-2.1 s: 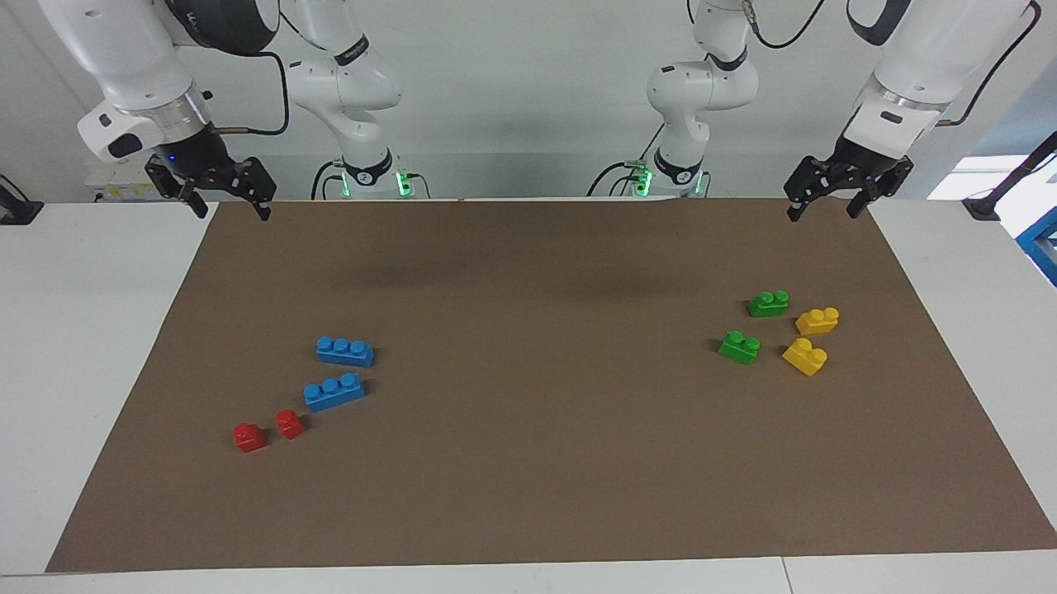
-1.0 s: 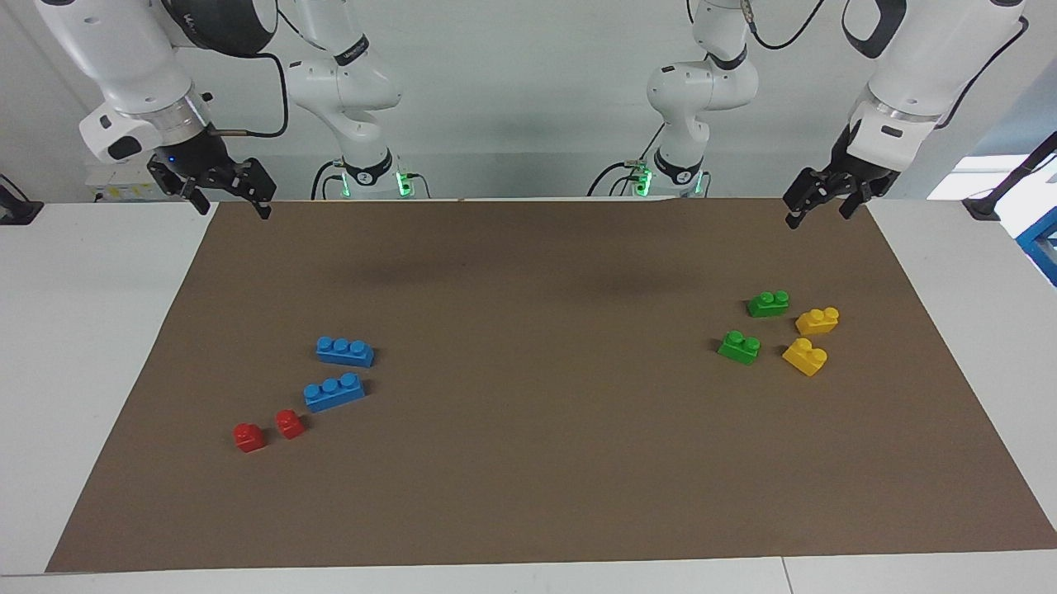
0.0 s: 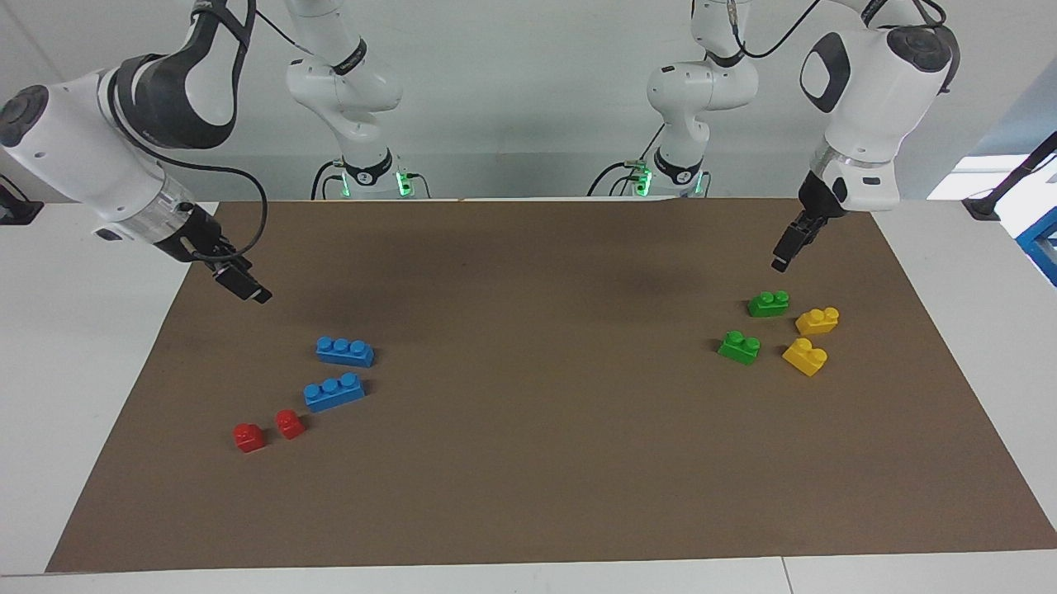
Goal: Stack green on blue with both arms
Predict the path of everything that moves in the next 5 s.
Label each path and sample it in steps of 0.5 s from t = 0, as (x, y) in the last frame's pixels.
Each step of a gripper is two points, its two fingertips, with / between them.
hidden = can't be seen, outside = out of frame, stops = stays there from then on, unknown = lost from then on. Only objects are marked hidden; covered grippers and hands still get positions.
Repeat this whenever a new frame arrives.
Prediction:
long blue brick: (334, 391) (334, 391) (334, 391) (334, 391) (334, 391) (334, 391) (334, 391) (335, 391) (335, 387) (337, 381) (376, 374)
robot's left gripper: (782, 267)/(807, 241) (775, 278)/(791, 247) (764, 287)/(777, 254) (756, 306)/(766, 273) (755, 340)/(759, 307) (754, 353)/(757, 320) (744, 369)/(748, 335) (742, 368)/(746, 339) (743, 365)/(746, 343) stops
robot's right gripper: (246, 268)/(267, 297) (255, 307)/(260, 342) (281, 337)/(282, 374) (300, 357)/(302, 395) (307, 362)/(310, 401) (310, 364)/(313, 402) (311, 372)/(315, 410) (318, 377)/(322, 411) (319, 387)/(322, 402) (314, 385)/(317, 399) (356, 375)/(357, 392)

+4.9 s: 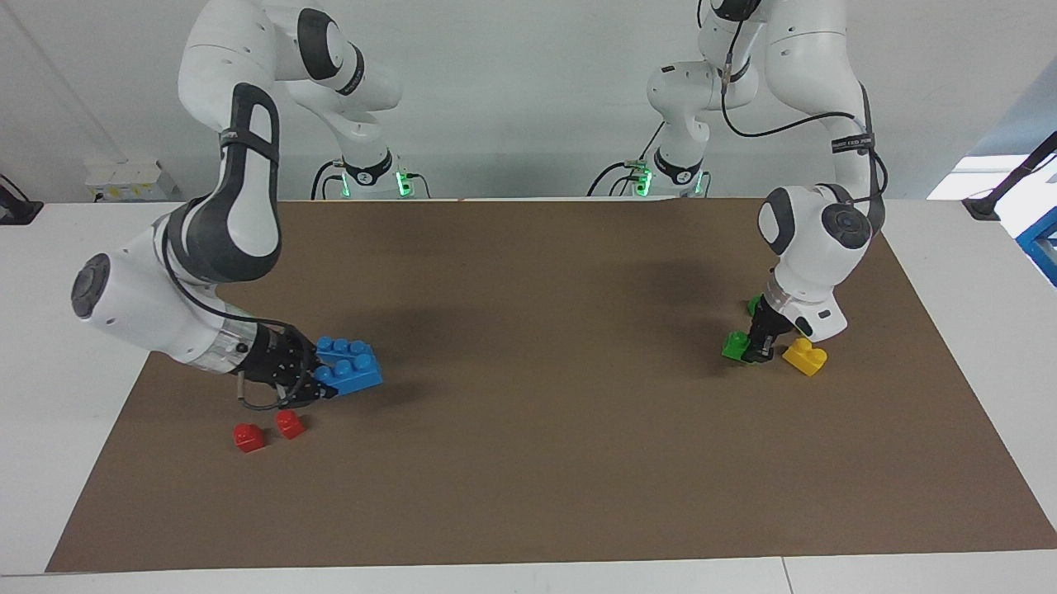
long blue brick: (352, 375) (463, 373) (525, 362) (532, 361) (532, 359) (531, 358) (536, 356) stops
green brick: (740, 348) (733, 328) (685, 309) (643, 296) (617, 289) (595, 286) (563, 297) (542, 316) (544, 327) stops
robot's left gripper: (748, 361)/(749, 348) (741, 341)/(741, 327) (697, 319)/(695, 305) (652, 308)/(649, 294) (632, 302)/(628, 288) (610, 296)/(605, 283) (575, 307)/(570, 293) (552, 329)/(548, 315) (557, 336)/(553, 322) (556, 341)/(552, 326) (556, 347)/(552, 333)
robot's right gripper: (328, 377)/(330, 394) (447, 371)/(447, 389) (521, 360)/(523, 376) (512, 357)/(514, 372) (516, 356)/(517, 371) (515, 357)/(516, 371) (523, 354)/(524, 368) stops

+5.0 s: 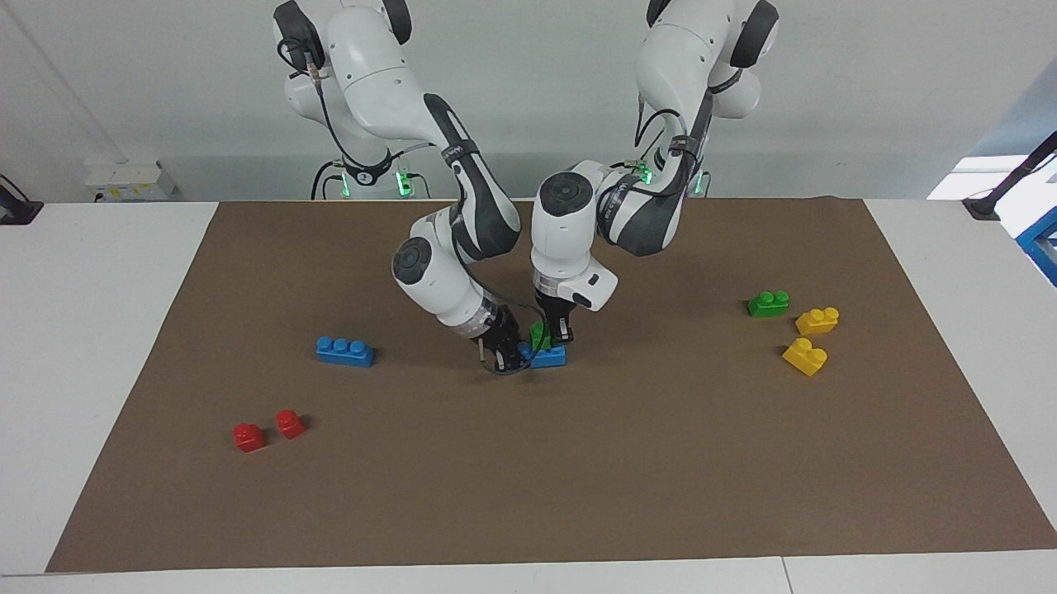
robot's left gripper: (556, 347)/(552, 333) (556, 351)/(552, 337) (556, 353)/(552, 340) (555, 354)/(552, 341) (558, 362)/(548, 328) (570, 352)/(559, 316) (598, 340)/(588, 302) (661, 338)/(658, 297) (730, 331)/(741, 291) (765, 276)/(806, 254) (779, 243)/(826, 230)
robot's right gripper: (525, 352)/(526, 367) (525, 352)/(526, 367) (525, 353)/(526, 367) (525, 353)/(526, 367) (517, 346)/(518, 375) (514, 340)/(515, 379) (481, 347)/(479, 389) (398, 339)/(411, 374) (317, 324)/(355, 341) (260, 272)/(307, 279) (247, 220)/(301, 221)

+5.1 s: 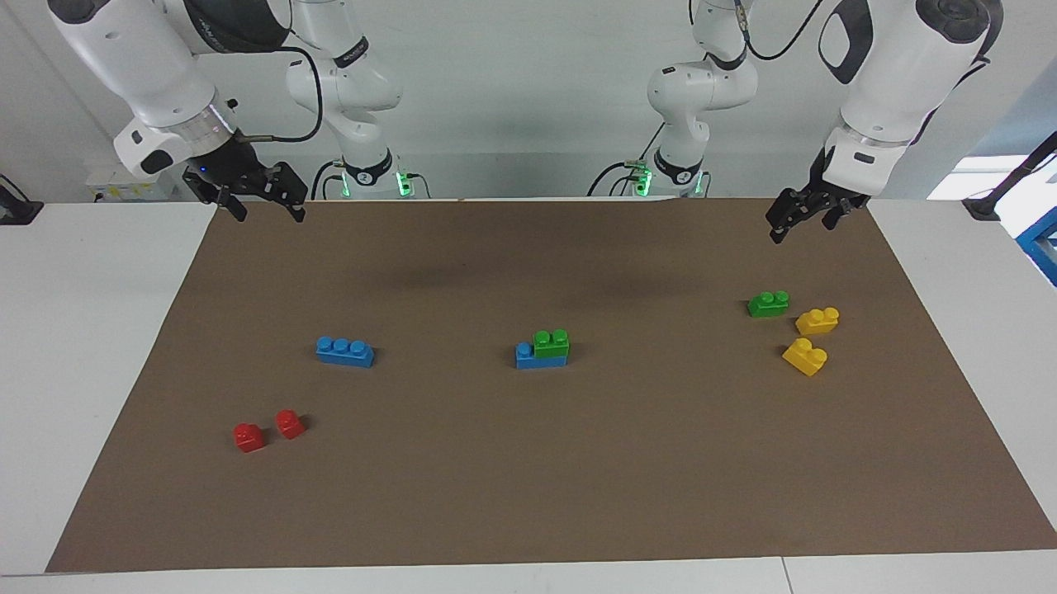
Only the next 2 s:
robot's right gripper: (246, 217)/(300, 218) (242, 218)/(296, 218) (242, 218)/(296, 219) (233, 218)/(288, 220) (223, 221)/(280, 224)

